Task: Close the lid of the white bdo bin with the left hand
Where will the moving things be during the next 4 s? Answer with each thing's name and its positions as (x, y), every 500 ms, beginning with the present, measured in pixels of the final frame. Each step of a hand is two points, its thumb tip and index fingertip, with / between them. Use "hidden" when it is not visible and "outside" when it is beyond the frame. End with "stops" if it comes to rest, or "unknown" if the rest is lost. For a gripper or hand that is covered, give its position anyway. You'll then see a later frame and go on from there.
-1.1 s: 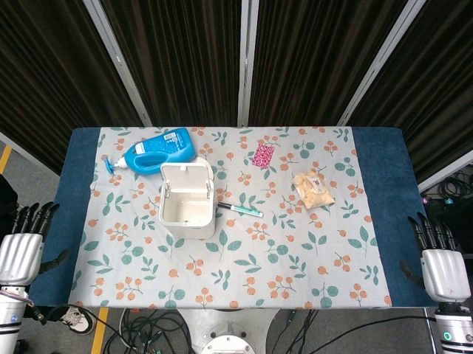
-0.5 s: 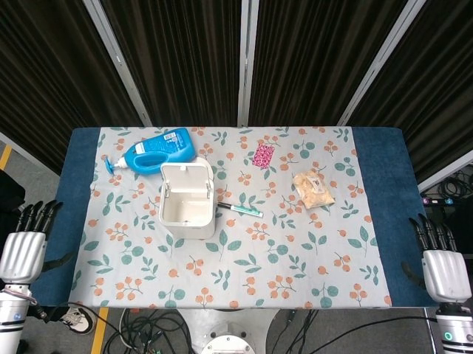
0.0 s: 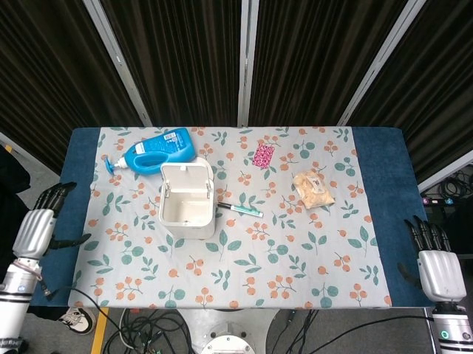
white bin lid: (186, 177) (186, 177) (186, 177) (185, 180) (185, 193) (186, 201) stops
left robot hand: (90, 235)/(76, 184) (122, 196)/(116, 154) (145, 178)/(154, 152) (159, 194)/(171, 164) (167, 220)/(185, 195) (176, 240)/(194, 211) (180, 247)/(197, 217) (169, 244)/(185, 215) (115, 224)/(122, 190)

